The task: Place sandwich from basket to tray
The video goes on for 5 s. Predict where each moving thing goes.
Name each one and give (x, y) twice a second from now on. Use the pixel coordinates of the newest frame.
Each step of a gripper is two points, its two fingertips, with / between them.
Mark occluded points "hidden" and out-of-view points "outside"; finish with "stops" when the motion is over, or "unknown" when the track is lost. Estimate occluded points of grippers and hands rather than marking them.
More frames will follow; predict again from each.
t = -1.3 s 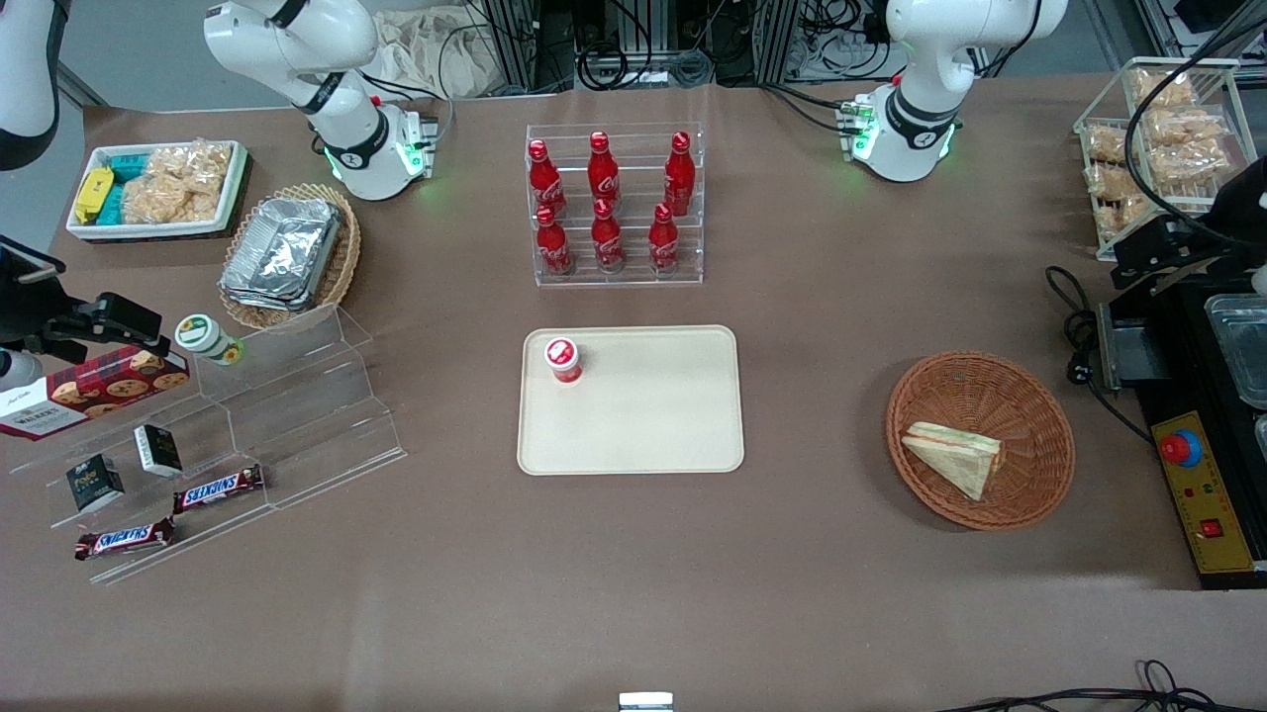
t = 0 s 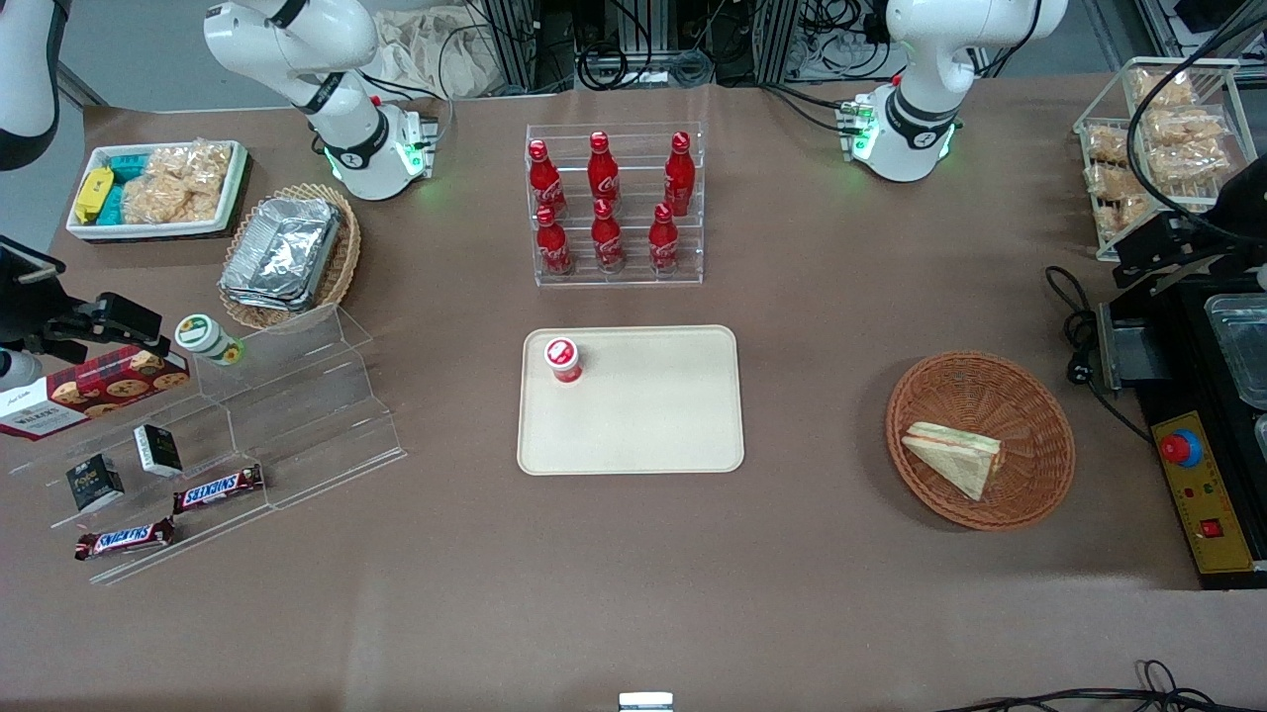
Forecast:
wrapped triangular sandwich: (956, 459) (956, 459) (956, 459) (956, 459) (956, 459) (956, 459) (959, 460) (1021, 390) (1026, 291) (879, 266) (786, 257)
gripper: (1122, 293)/(1209, 289) (1119, 296)/(1204, 291) (1085, 380)/(1156, 367) (1030, 458)/(1082, 428) (984, 486)/(1024, 453) (972, 486)/(1008, 454) (985, 482)/(995, 472) (1049, 419)/(1059, 414) (1063, 311)/(1076, 308) (884, 232)/(896, 229) (749, 313)/(760, 310)

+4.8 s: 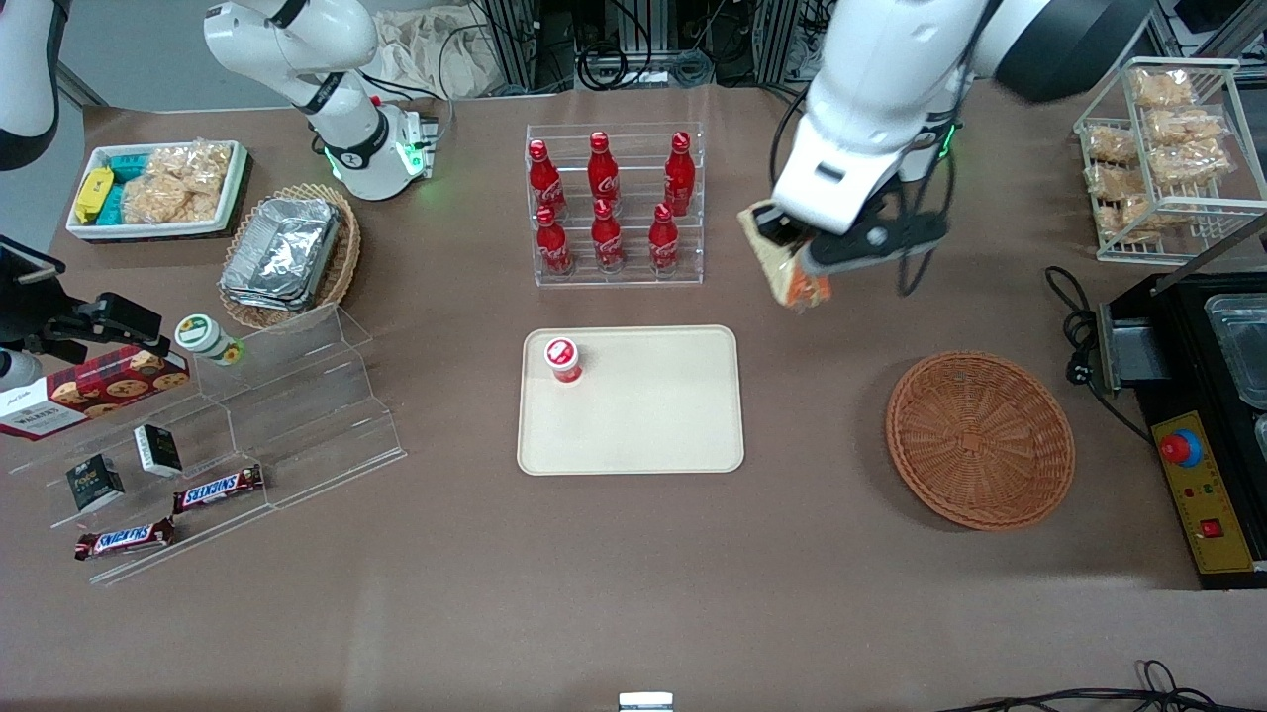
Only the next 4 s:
wrapped triangular sandwich: (786, 257) hidden hidden hidden hidden hidden (697, 394) stops
gripper: (793, 267)/(805, 264) (708, 363)/(717, 361) (692, 404)/(700, 403) (679, 419)/(713, 411) (727, 443)/(785, 414) (839, 439)/(901, 406) (956, 417)/(1029, 393) (1051, 355)/(1132, 340) (1068, 309)/(1146, 299)

